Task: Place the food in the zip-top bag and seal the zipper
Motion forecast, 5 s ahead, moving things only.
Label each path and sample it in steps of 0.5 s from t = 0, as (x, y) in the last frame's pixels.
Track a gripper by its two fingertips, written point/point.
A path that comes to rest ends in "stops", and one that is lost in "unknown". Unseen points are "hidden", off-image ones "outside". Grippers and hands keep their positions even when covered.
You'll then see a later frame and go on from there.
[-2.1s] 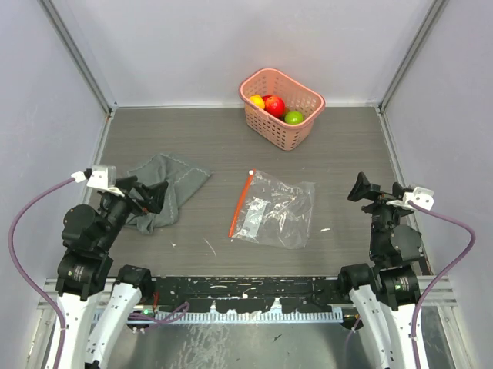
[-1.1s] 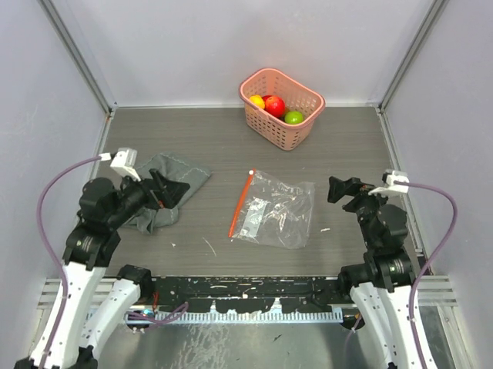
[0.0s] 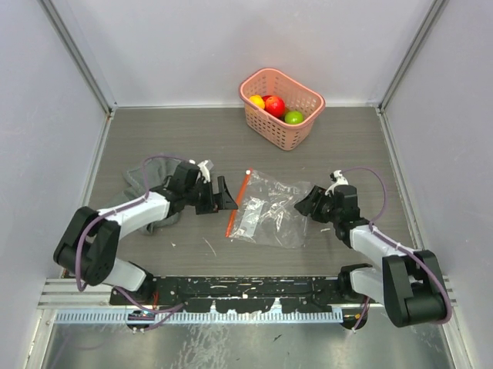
clear zip-top bag with orange zipper: (270, 209) (268, 208) (267, 208) (267, 207) (264, 204) (246, 186) (208, 162) (224, 183) (223, 188) stops
robot's left gripper: (218, 211)/(237, 207) (226, 211)/(240, 207) (234, 204)/(239, 202) (238, 202)/(241, 200) (242, 205)/(243, 204) (228, 186)/(229, 186) (208, 169)/(210, 169) (222, 188)/(223, 189) (229, 196)/(230, 197) (231, 198)/(233, 199) (232, 200)/(234, 201)
robot's right gripper: (296, 205)/(307, 209) (299, 209)/(300, 209) (298, 208)/(298, 208) (297, 208)/(298, 208) (296, 208)/(297, 208) (294, 191)/(303, 194) (269, 175)/(285, 177) (248, 170)/(262, 173) (248, 175)/(260, 180) (241, 180)/(253, 186) (242, 179)/(254, 185)

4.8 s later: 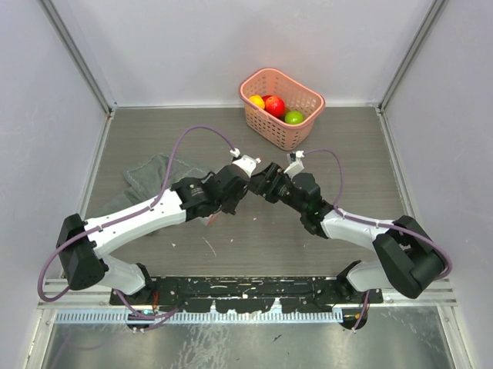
clear zip-top bag with orange zipper: (221, 189) (222, 190) (222, 190) (222, 191) (221, 192) (221, 193) (223, 196) stops
robot's left gripper: (232, 200)/(233, 200) (233, 201)/(234, 202) (233, 201)/(234, 202) (234, 202)/(235, 203) (236, 205)/(237, 206) (237, 207)/(239, 208) (231, 200)/(246, 211) (224, 195)/(247, 207) (223, 197)/(244, 208) (221, 195)/(237, 204) (224, 196)/(229, 199)
robot's right gripper: (241, 180)/(252, 187) (242, 182)/(254, 187) (242, 187)/(254, 191) (241, 187)/(252, 192) (239, 185)/(249, 190) (240, 189)/(249, 193) (246, 192)/(246, 192) (246, 192)/(246, 193) stops

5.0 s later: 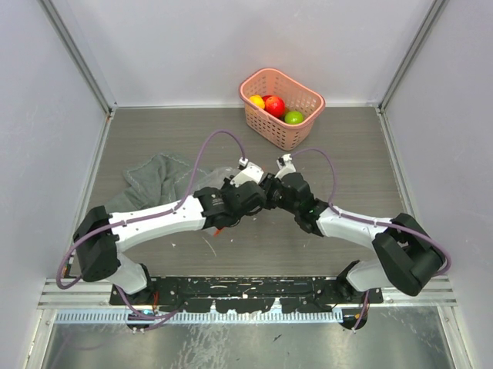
clear zip-top bag with orange zipper: (220, 197) (217, 190) (215, 184) (212, 186) stops
pink plastic basket: (282, 108) (282, 108) (282, 108) (282, 108) (282, 108) (282, 108) (283, 109) (291, 131) (296, 139) stops
red apple: (274, 107) (274, 107) (274, 107) (274, 107) (274, 107) (274, 107) (276, 108) (285, 128) (289, 136) stops
yellow lemon: (257, 103) (257, 103) (257, 103) (257, 103) (257, 103) (257, 103) (257, 104) (265, 125) (269, 133) stops
green lime: (293, 119) (293, 119) (293, 119) (293, 119) hidden hidden hidden hidden hidden (312, 151) (312, 151)
robot's left gripper: (224, 196)/(228, 197) (209, 173)/(211, 174) (202, 172)/(203, 172) (208, 177)/(210, 178) (207, 179)/(208, 180) (204, 179)/(206, 179) (204, 179)/(206, 180) (205, 180)/(206, 180) (206, 180)/(207, 180) (205, 179)/(206, 179) (210, 181)/(211, 182)
robot's right gripper: (244, 195)/(244, 195) (239, 185)/(240, 185) (246, 184)/(246, 184) (235, 183)/(243, 182) (254, 161)/(269, 159) (264, 126)/(286, 119) (266, 129)/(288, 121) (274, 157)/(297, 152) (277, 163)/(301, 159) (282, 136)/(307, 132) (281, 131)/(305, 129)

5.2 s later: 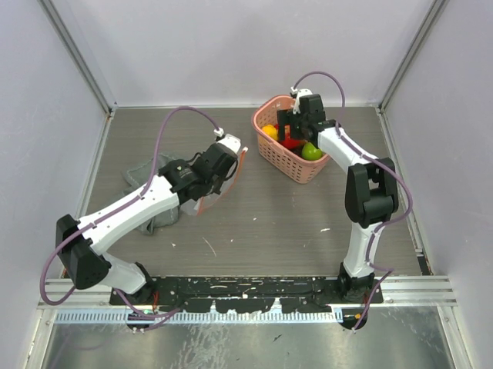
clear zip-top bag with orange zipper: (212, 183) (224, 175) (210, 176) (204, 179) (210, 185) (213, 189) (213, 192) (211, 195) (207, 194) (202, 194) (201, 198)
red apple: (290, 138) (291, 138) (293, 138) (290, 141) (281, 146) (269, 153) (253, 163) (242, 171) (240, 177) (239, 183) (237, 185)
robot's left gripper: (212, 178)/(213, 179) (214, 169)/(215, 169) (202, 165)/(204, 166) (199, 171)/(200, 171) (209, 177)/(210, 178) (218, 183)/(220, 183) (219, 184)/(221, 184) (222, 184)/(223, 184) (226, 185)/(227, 185) (234, 185)/(236, 185) (234, 188)/(235, 188)
robot's right gripper: (280, 135)/(303, 131) (279, 141)/(301, 135) (280, 142)/(301, 136) (284, 141)/(305, 135) (279, 140)/(302, 132) (248, 164)/(267, 153) (231, 174)/(247, 162) (228, 181)/(243, 169) (224, 192)/(238, 178) (220, 196)/(232, 182) (224, 196)/(236, 183)

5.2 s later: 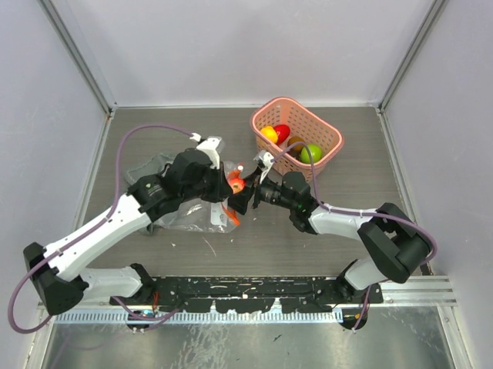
clear zip-top bag with orange zipper: (200, 200) (209, 189) (215, 179) (218, 194) (216, 202) (215, 205) (208, 215) (208, 223) (212, 229) (202, 217) (204, 207)
red apple: (236, 187) (240, 189) (243, 188) (247, 186) (248, 181) (240, 177) (235, 180) (233, 185) (233, 192) (235, 197) (238, 193)
robot's left gripper: (230, 189)/(232, 189) (246, 190)/(247, 190) (251, 185)/(252, 185) (246, 193)/(247, 193) (230, 195)/(231, 195) (225, 194)/(225, 193) (226, 198)/(226, 197) (230, 197)/(231, 196) (228, 195)/(229, 195) (236, 194)/(237, 194) (241, 191)/(241, 191)
robot's right gripper: (222, 199)/(233, 184) (225, 202)/(235, 186) (224, 198)/(236, 183) (233, 203)/(248, 191) (239, 193)/(256, 180) (225, 188)/(238, 174) (220, 190)/(232, 179) (219, 198)/(230, 187) (222, 207)/(232, 192) (219, 214)/(229, 198) (219, 202)/(229, 188)

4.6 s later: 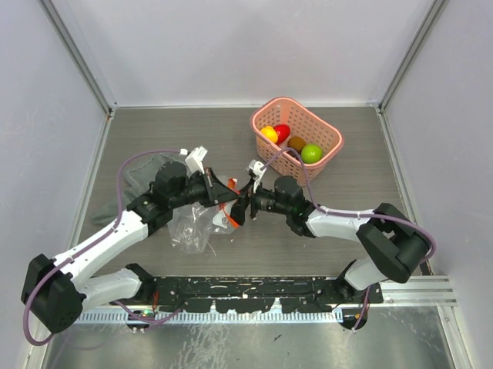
clear zip-top bag with orange zipper: (202, 216) (205, 206) (208, 203) (205, 209) (202, 217) (200, 222) (201, 226) (201, 231) (208, 232) (218, 237) (210, 242)
robot's left gripper: (237, 195)/(238, 195) (241, 190)/(242, 190) (240, 186)/(241, 185) (235, 196)/(237, 196) (217, 213)/(225, 212) (213, 212)/(218, 211) (217, 210)/(219, 210) (227, 215)/(228, 215) (226, 208)/(227, 208) (238, 216)/(239, 217) (228, 219)/(235, 224)
robot's right gripper: (220, 212)/(230, 197) (218, 202)/(229, 188) (220, 202)/(233, 187) (228, 206)/(242, 190) (225, 203)/(240, 189) (222, 202)/(237, 188) (212, 206)/(225, 193) (207, 208)/(217, 195) (214, 208)/(225, 193) (219, 214)/(229, 195) (221, 220)/(230, 201)

